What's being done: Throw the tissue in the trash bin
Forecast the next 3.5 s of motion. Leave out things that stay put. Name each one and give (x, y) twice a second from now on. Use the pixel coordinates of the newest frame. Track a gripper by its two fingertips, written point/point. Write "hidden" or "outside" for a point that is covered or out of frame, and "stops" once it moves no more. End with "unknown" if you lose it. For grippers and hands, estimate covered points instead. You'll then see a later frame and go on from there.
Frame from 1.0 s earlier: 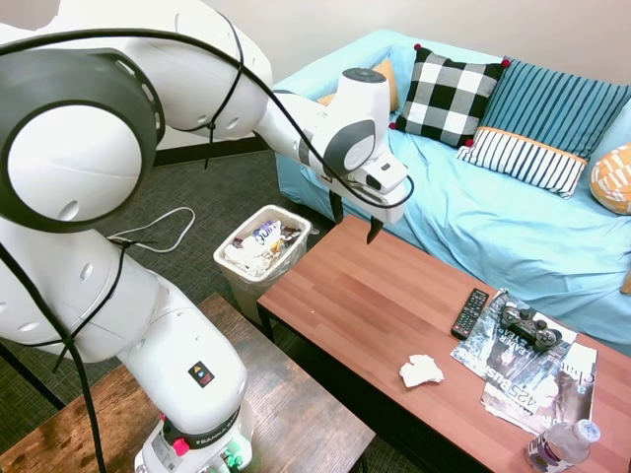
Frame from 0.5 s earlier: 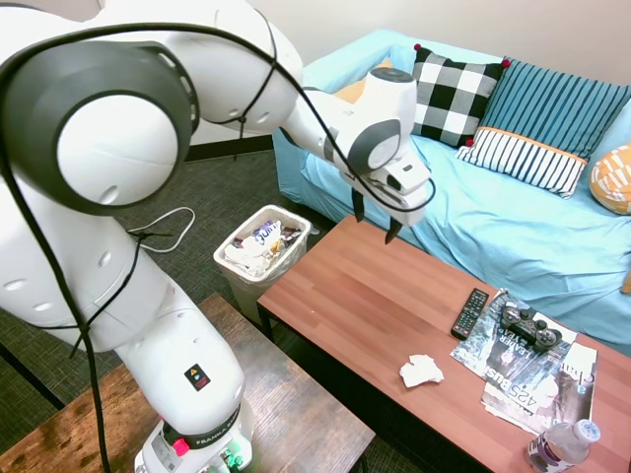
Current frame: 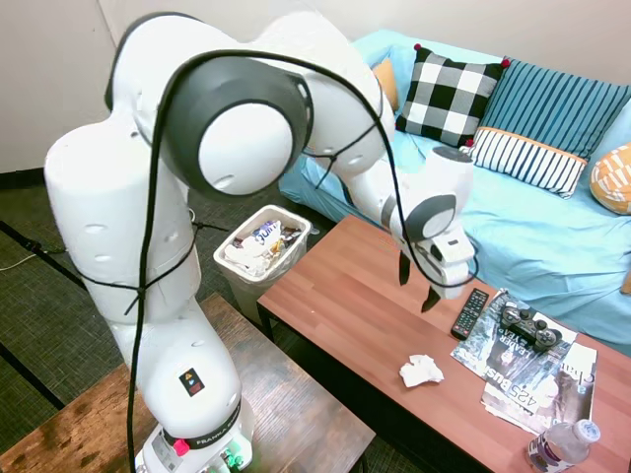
crumpled white tissue: (421, 371) (421, 371) (421, 371) (420, 370) (418, 369) (428, 311) (353, 233) (276, 173)
gripper: (424, 300)/(405, 276) (423, 367)/(408, 340) (424, 383)/(412, 354) (428, 379)/(418, 353) (427, 374)/(420, 353) (437, 331)/(436, 328) (374, 196)/(373, 196) (265, 171)/(265, 171)

